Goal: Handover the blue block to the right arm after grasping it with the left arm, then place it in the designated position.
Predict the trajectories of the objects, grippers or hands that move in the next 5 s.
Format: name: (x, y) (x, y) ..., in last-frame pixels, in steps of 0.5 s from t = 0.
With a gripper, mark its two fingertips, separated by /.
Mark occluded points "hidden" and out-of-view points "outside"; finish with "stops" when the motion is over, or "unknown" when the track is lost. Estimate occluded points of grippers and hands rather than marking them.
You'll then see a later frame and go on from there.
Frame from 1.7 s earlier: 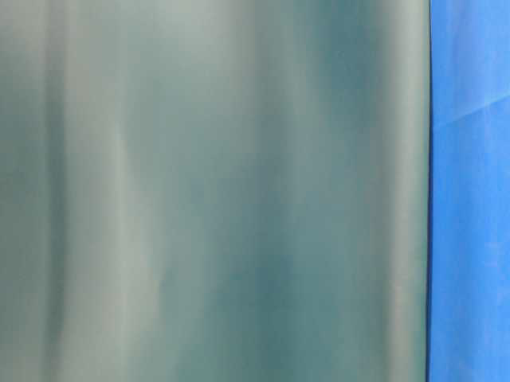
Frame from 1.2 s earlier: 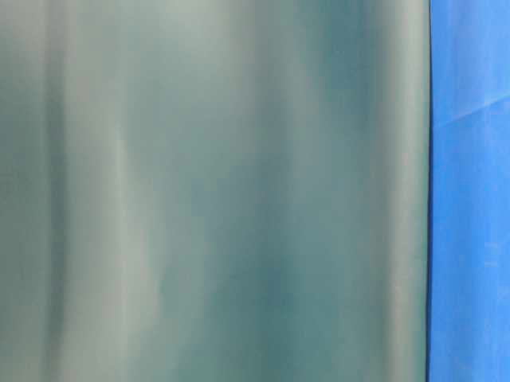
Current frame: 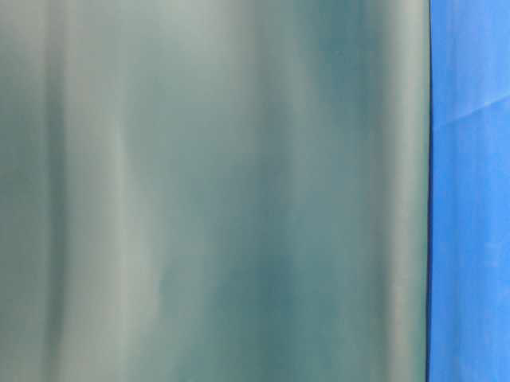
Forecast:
left gripper: outside outside (210, 150)/(223, 162) (301, 151)/(302, 157) (367, 185)/(363, 187) (376, 191)/(372, 194) (375, 190)/(371, 193) (375, 190)/(371, 192) outside outside outside

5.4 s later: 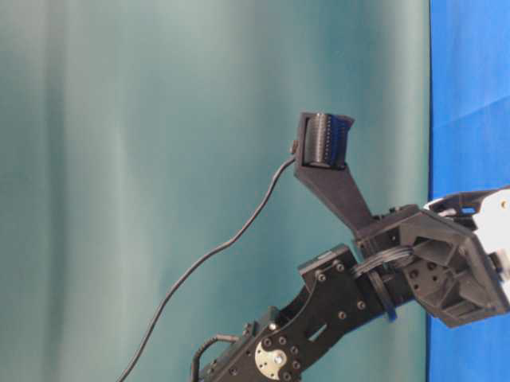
blue block: hidden hidden (499, 200) (360, 197) (314, 200) (314, 201) (279, 215) (224, 239) (170, 262) (160, 266) (160, 266)
left gripper: outside outside (508, 202)/(508, 202) (388, 193)/(382, 197) (340, 196)/(335, 199) (340, 197)/(335, 200) (300, 210)/(300, 213) (237, 230)/(246, 235) (175, 251)/(191, 256) (164, 254)/(182, 259) (163, 254)/(181, 259)

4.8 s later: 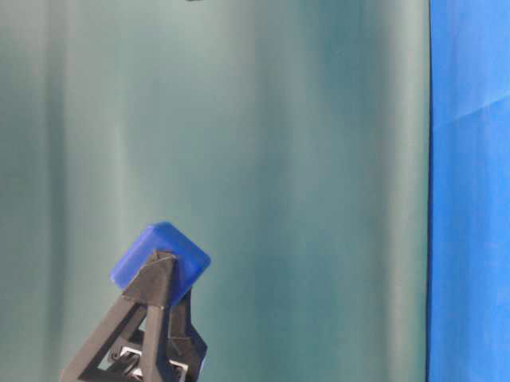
right gripper: outside (151, 6)/(199, 0) (121, 1)/(209, 0) outside outside (118, 0)/(209, 0) (112, 84)/(204, 72) (111, 166)/(204, 147) (115, 223)/(207, 204) (118, 279)/(210, 262) (119, 291)/(212, 274)

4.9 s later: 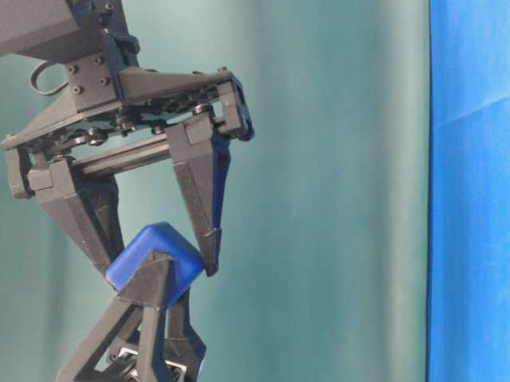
blue block: (155, 267) (158, 268) (152, 217) (144, 155) (140, 126) (144, 122) (130, 110) (121, 94) (124, 86) (124, 86) (146, 69)
left gripper: (161, 254)/(179, 259) (156, 254)/(183, 249) stops
right gripper: (119, 291)/(211, 275) (121, 291)/(214, 274) (120, 244)/(208, 223) (118, 187)/(200, 162) (117, 160)/(196, 133) (122, 144)/(198, 126) (117, 113)/(168, 112) (113, 88)/(148, 94) (114, 78)/(149, 82) (114, 78)/(150, 81) (131, 62)/(173, 57)

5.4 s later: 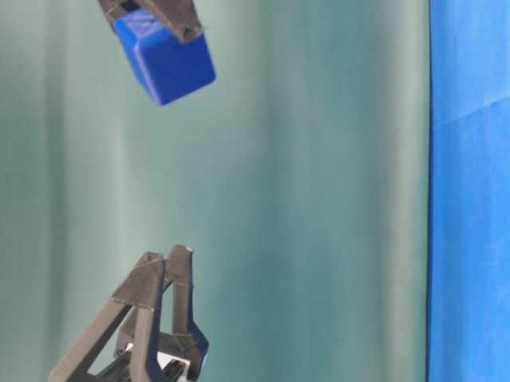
blue block: (165, 55) (197, 34) (202, 32) (202, 32) (222, 43) (322, 87) (452, 140) (495, 176) (508, 196) hidden hidden
right gripper: (145, 49)/(192, 37) (174, 34)/(223, 8) (178, 32)/(227, 6) (179, 32)/(228, 5) (199, 42)/(250, 18) (304, 84)/(360, 72) (440, 135)/(492, 135) (492, 168)/(508, 173) (508, 189)/(508, 194) (508, 194)/(508, 201) (508, 194)/(508, 203)

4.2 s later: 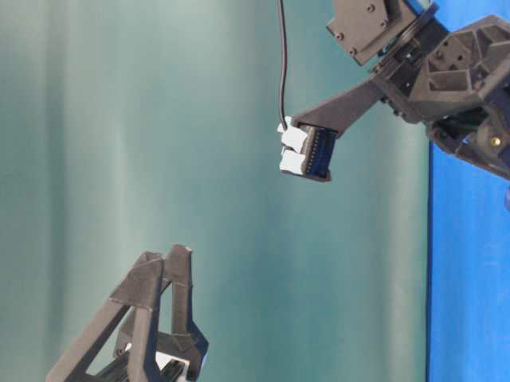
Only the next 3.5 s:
right gripper: (508, 193)/(508, 199) (508, 194)/(508, 202) (508, 195)/(508, 204) (429, 163)/(422, 163) (294, 111)/(277, 94) (194, 72)/(167, 42) (174, 79)/(162, 50) (150, 83)/(149, 59)

